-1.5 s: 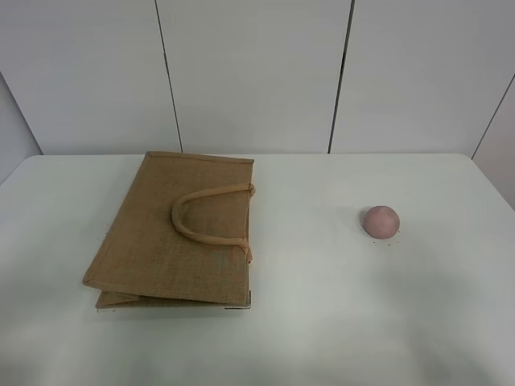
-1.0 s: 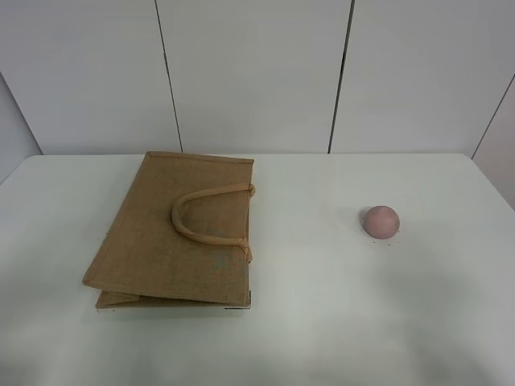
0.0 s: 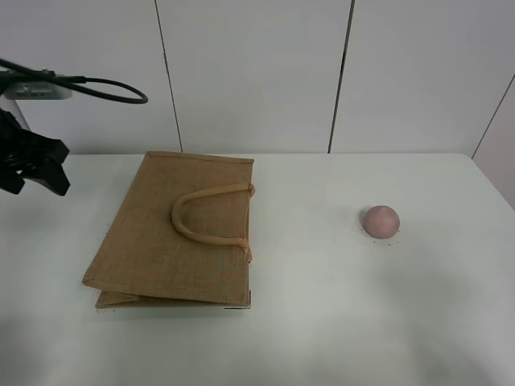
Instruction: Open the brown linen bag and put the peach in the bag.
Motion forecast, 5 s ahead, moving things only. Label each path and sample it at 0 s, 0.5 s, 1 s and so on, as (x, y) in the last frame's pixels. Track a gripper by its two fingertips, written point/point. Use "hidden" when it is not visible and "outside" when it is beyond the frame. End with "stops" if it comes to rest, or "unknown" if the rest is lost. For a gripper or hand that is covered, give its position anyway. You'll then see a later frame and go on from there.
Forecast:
brown linen bag: (180, 231) (180, 231) (180, 231) (181, 232) (181, 233) (181, 233) (181, 229) (184, 217) (186, 207) stops
left gripper: (17, 193)/(64, 195) (71, 199)/(113, 200) (126, 205)/(162, 205) (158, 215)/(191, 214) (167, 224)/(189, 223) (174, 210)/(182, 211) (168, 158)/(176, 159) (160, 88)/(167, 88) (151, 61)/(159, 61) stops
right gripper: outside outside outside outside outside outside outside outside outside (462, 248)/(513, 248) (414, 218)/(470, 214)

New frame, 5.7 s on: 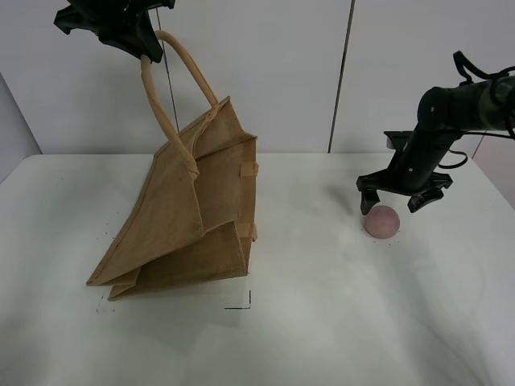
brown linen bag: (188, 207) (188, 207) (188, 207) (188, 207) (188, 207) (193, 203) (196, 201) (198, 201) (201, 203) stops
pink peach: (381, 222) (381, 222) (382, 219) (371, 178) (294, 153) (227, 165) (204, 177) (194, 190) (189, 207) stops
left gripper: (151, 61)/(159, 62) (151, 61)/(159, 62) (151, 61)/(159, 62) (152, 61)/(160, 62) (153, 61)/(161, 62) (148, 50)/(156, 50) (145, 43)/(153, 43) stops
right gripper: (364, 214)/(411, 212) (358, 226)/(402, 226) (367, 225)/(392, 225) (364, 182)/(369, 180) (285, 154)/(290, 152) (212, 169)/(216, 166) (191, 185)/(193, 181) (187, 193)/(186, 183) (204, 187)/(207, 166) (275, 181)/(315, 168) (347, 195)/(394, 188)

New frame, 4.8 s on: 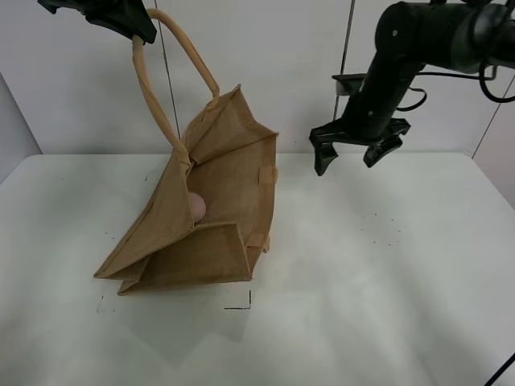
brown linen bag: (203, 203) (203, 203) (203, 203) (203, 203) (203, 203) (209, 217) (211, 227) stops
left gripper: (145, 43)/(153, 43) (145, 43)/(153, 43) (145, 43)/(153, 43) (145, 43)/(153, 43) (145, 43)/(154, 43) (158, 102)/(166, 102) (190, 159)/(200, 157) (171, 166)/(199, 167) (114, 166)/(154, 167) (76, 167)/(119, 164) (60, 163)/(106, 158)
right gripper: (319, 175)/(369, 167) (378, 216)/(421, 211) (436, 257)/(473, 255) (493, 310)/(513, 311) outside outside outside outside outside outside outside

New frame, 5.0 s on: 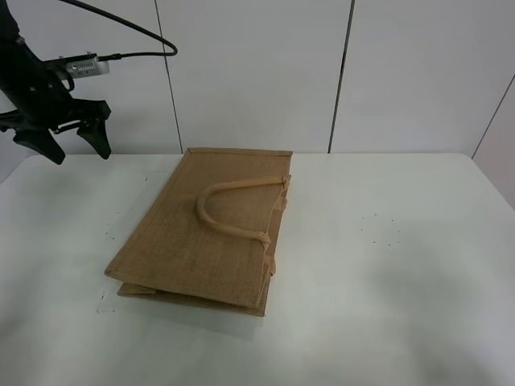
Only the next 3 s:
left gripper: (60, 163)/(106, 158) (2, 249)/(54, 253) (0, 382)/(10, 384) outside outside outside outside

